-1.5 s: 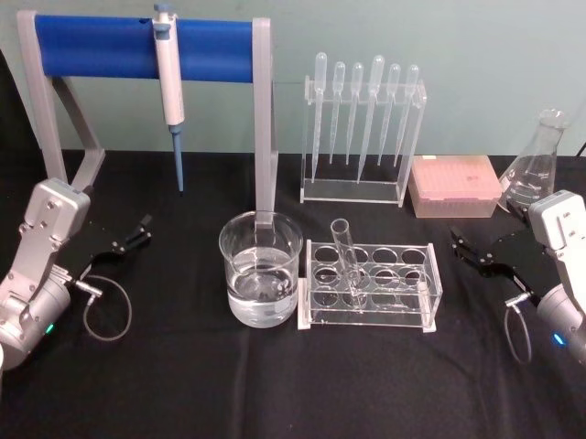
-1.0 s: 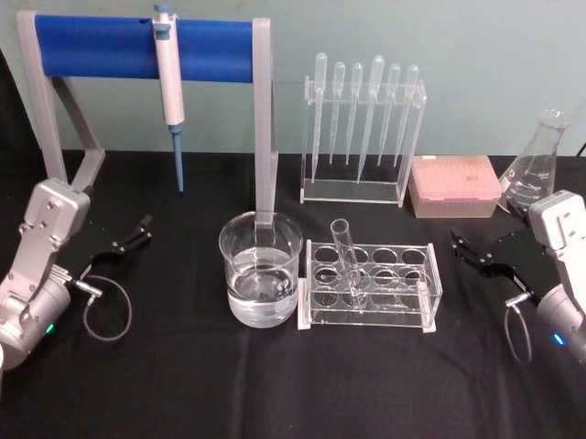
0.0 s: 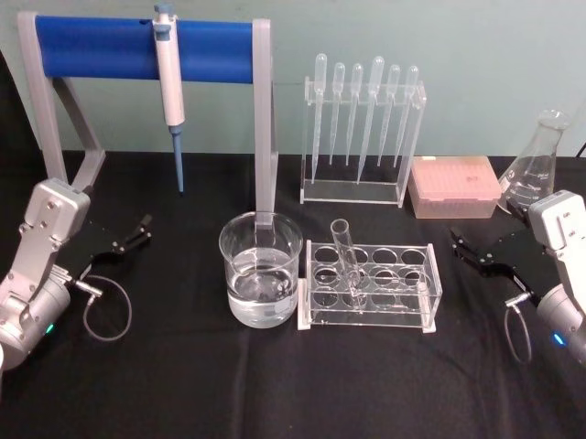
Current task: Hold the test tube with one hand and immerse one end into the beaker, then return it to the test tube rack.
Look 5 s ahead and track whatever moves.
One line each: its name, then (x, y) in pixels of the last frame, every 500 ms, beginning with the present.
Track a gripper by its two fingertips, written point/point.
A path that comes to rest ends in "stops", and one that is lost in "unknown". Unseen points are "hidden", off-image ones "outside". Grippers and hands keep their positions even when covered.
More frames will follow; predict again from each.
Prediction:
clear glass test tube: (349, 264) (349, 264) (349, 264) (349, 264) (349, 264) (349, 264) (349, 264) (349, 264) (348, 264) (349, 255) (351, 234)
robot's right gripper: (456, 236)/(508, 208) (466, 209)/(520, 178) (460, 245)/(500, 199) (437, 306)/(461, 245) (379, 310)/(399, 251) (345, 280)/(368, 225) (331, 280)/(353, 224) (330, 278)/(351, 226) (335, 264)/(346, 237) (339, 257)/(345, 244) (344, 241)/(350, 229)

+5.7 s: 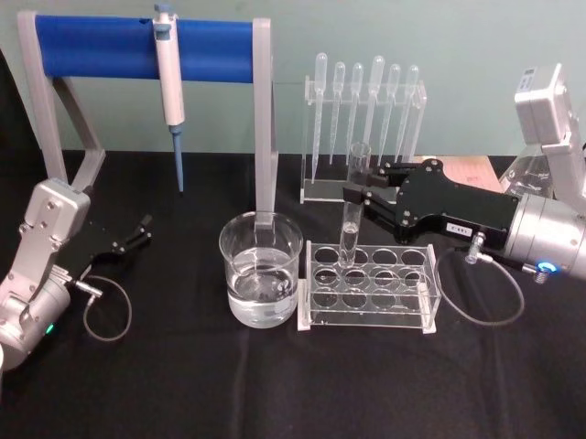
clear glass test tube: (353, 205) (359, 195) (365, 184) (367, 180) stops
robot's right gripper: (349, 195)/(356, 183) (356, 173)/(364, 161) (364, 168)/(372, 156) stops

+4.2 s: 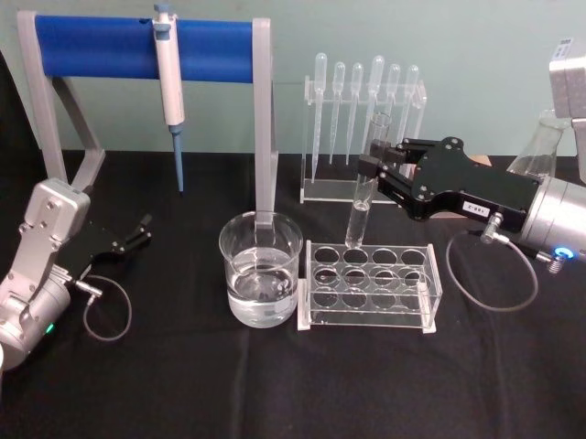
clear glass test tube: (367, 180) (367, 180) (367, 180) (367, 180) (367, 179) (354, 173) (299, 156) (273, 180) (270, 203) (270, 226) (271, 241)
robot's right gripper: (364, 168)/(372, 156) (364, 168)/(372, 156) (364, 168)/(372, 156) (364, 168)/(372, 156) (364, 168)/(372, 156) (358, 162)/(366, 150) (298, 143)/(306, 131) (266, 167)/(275, 156) (263, 193)/(271, 181) (263, 215)/(272, 203) (264, 231)/(273, 220)

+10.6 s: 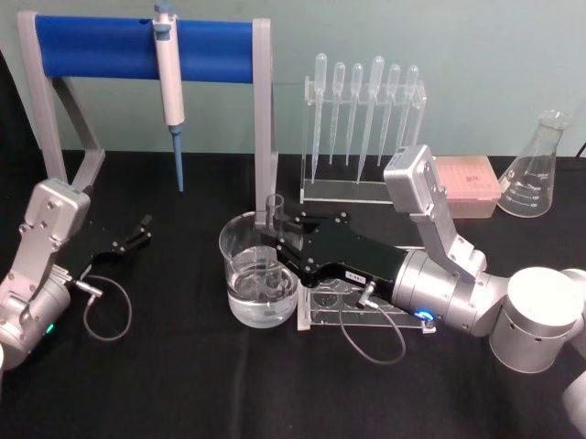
clear glass test tube: (275, 247) (275, 247) (275, 247) (274, 246) (273, 232) (274, 172) (309, 144) (369, 157) (376, 190) (380, 217) (377, 232)
robot's right gripper: (267, 238)/(276, 227) (267, 238)/(276, 227) (267, 238)/(276, 227) (267, 238)/(276, 227) (265, 227)/(273, 215) (265, 155)/(274, 142) (304, 122)/(314, 110) (377, 153)/(385, 141) (383, 190)/(391, 178) (378, 208)/(386, 196) (375, 223)/(383, 211)

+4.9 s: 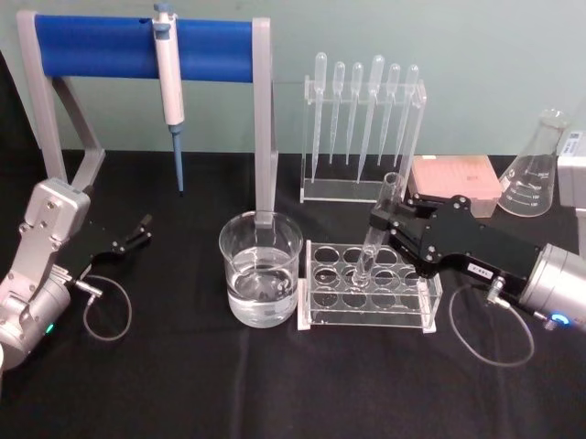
clear glass test tube: (377, 230) (374, 240) (372, 251) (371, 258) (371, 262) (369, 266) stops
robot's right gripper: (375, 220)/(383, 209) (372, 233)/(379, 221) (370, 244)/(378, 233) (368, 254)/(375, 242) (368, 255)/(376, 244) (361, 263)/(380, 234) (356, 259)/(391, 212) (396, 171)/(443, 146) (454, 159)/(515, 150) (452, 178)/(513, 168) (450, 179)/(511, 169)

